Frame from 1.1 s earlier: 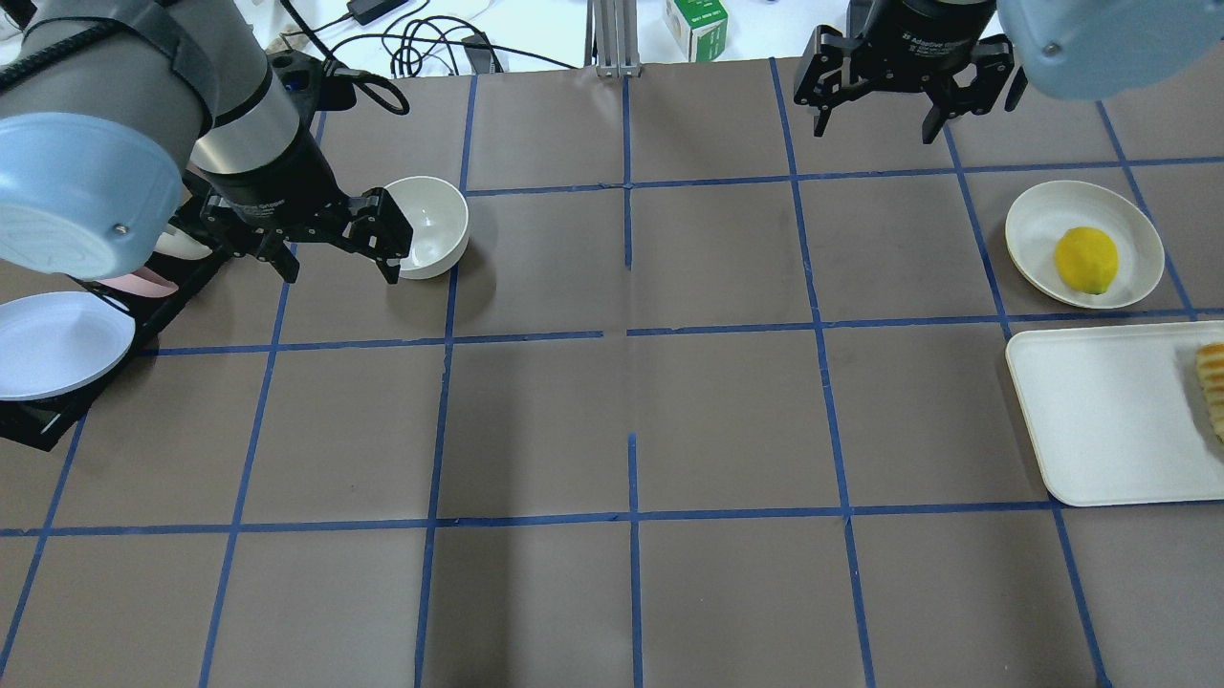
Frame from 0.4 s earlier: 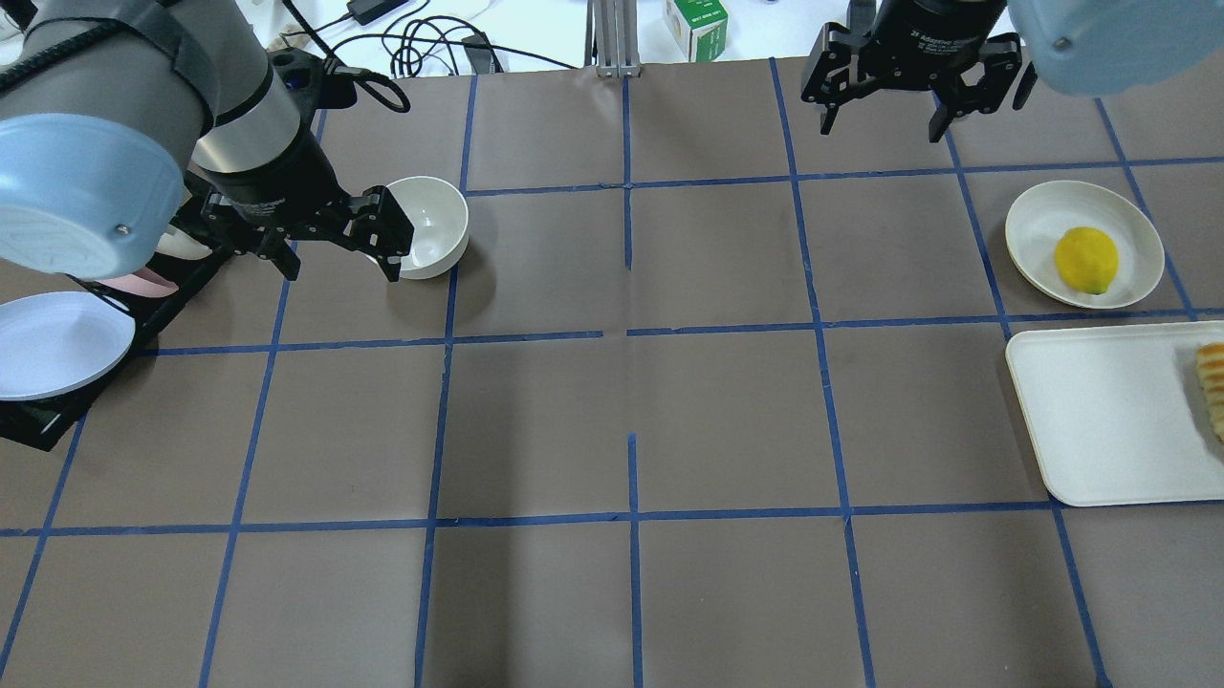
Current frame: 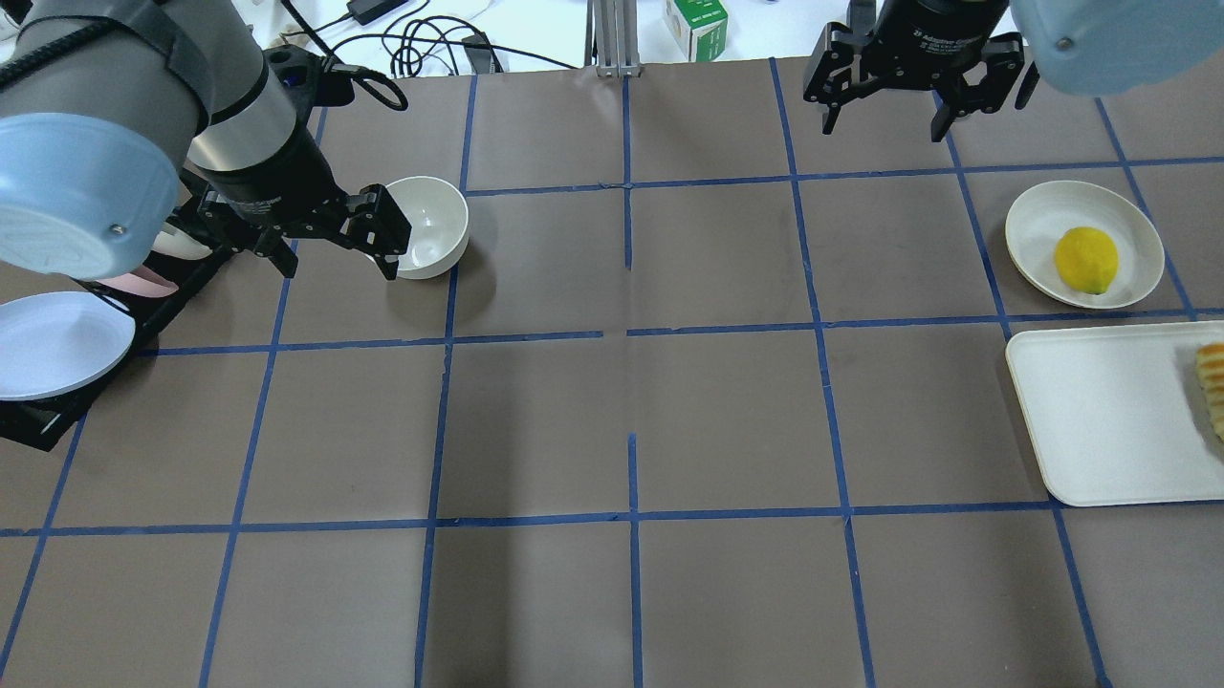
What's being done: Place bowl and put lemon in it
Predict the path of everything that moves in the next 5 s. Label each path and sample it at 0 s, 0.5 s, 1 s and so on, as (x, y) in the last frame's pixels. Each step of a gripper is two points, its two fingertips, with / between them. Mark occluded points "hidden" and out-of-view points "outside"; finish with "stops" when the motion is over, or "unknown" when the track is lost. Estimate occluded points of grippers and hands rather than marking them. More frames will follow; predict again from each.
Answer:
white bowl: (413, 227) (413, 227) (413, 227) (413, 227) (413, 227) (413, 227) (418, 221) (446, 206) (548, 224) (611, 255) (616, 277)
yellow lemon: (1086, 260) (1086, 260) (1086, 260) (1089, 261) (1094, 262) (1099, 263) (1097, 226) (1062, 174) (939, 169) (847, 184) (808, 202)
robot's left gripper: (299, 271)/(391, 272) (295, 262)/(387, 262) (268, 235)/(356, 229) (279, 206)/(353, 195) (328, 219)/(392, 209) (349, 239)/(401, 231) (373, 235)/(380, 234) (389, 214)/(389, 214) (500, 233)/(500, 233) (569, 287)/(569, 287) (572, 307)/(572, 307)
robot's right gripper: (831, 128)/(930, 135) (957, 127)/(1058, 133) (1096, 169)/(1183, 160) (1057, 230)/(1125, 218) (1060, 261)/(1123, 249) (1067, 271)/(1110, 264) (1077, 243)/(1118, 237) (1025, 179)/(1073, 175) (903, 180)/(955, 179) (802, 201)/(851, 201) (787, 212)/(835, 214)

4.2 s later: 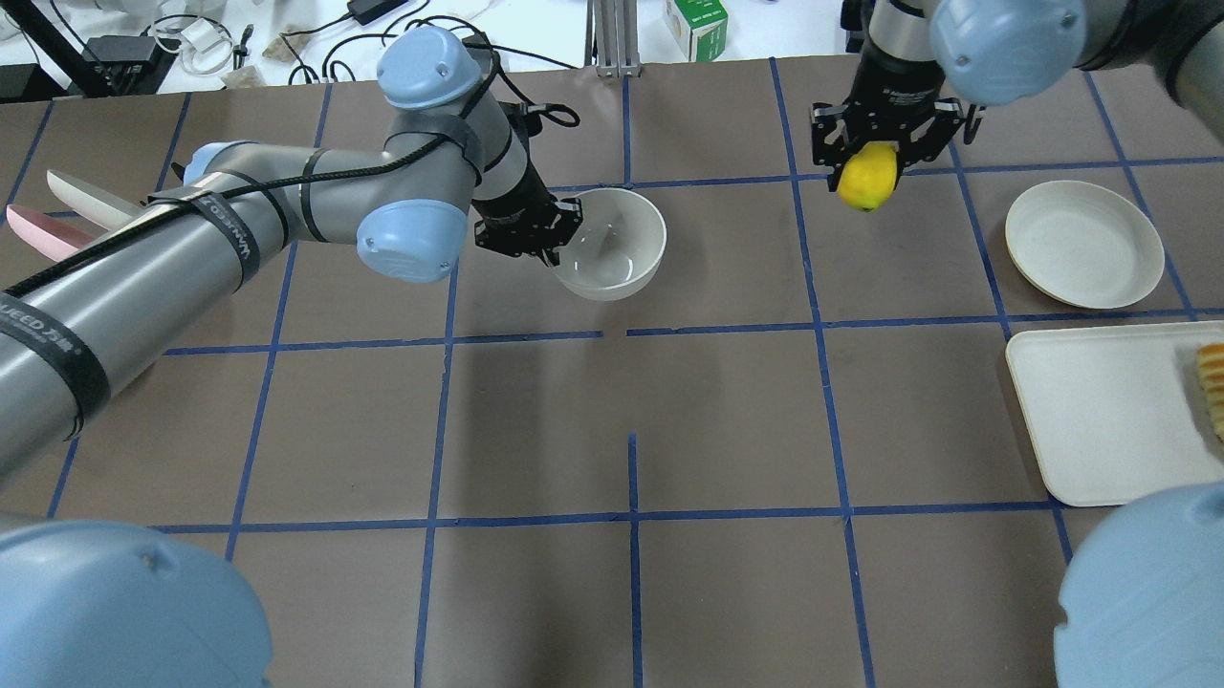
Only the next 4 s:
white bowl: (608, 243) (613, 265) (618, 288) (622, 304) stops
yellow lemon: (868, 174) (829, 192) (790, 210) (746, 231) (674, 269) (630, 300) (620, 315) stops
robot's left gripper: (550, 258)/(550, 258) (571, 302)/(571, 302) (573, 309)/(573, 309) (547, 305)/(586, 296) (469, 257)/(543, 245) (379, 230)/(465, 225) (337, 230)/(434, 224) (322, 255)/(420, 249) (281, 251)/(379, 246)
robot's right gripper: (838, 186)/(889, 185) (792, 208)/(840, 209) (770, 216)/(817, 219) (724, 233)/(771, 237) (653, 269)/(698, 275) (610, 300)/(653, 304) (599, 322)/(653, 326) (634, 250)/(706, 258) (761, 192)/(850, 198)

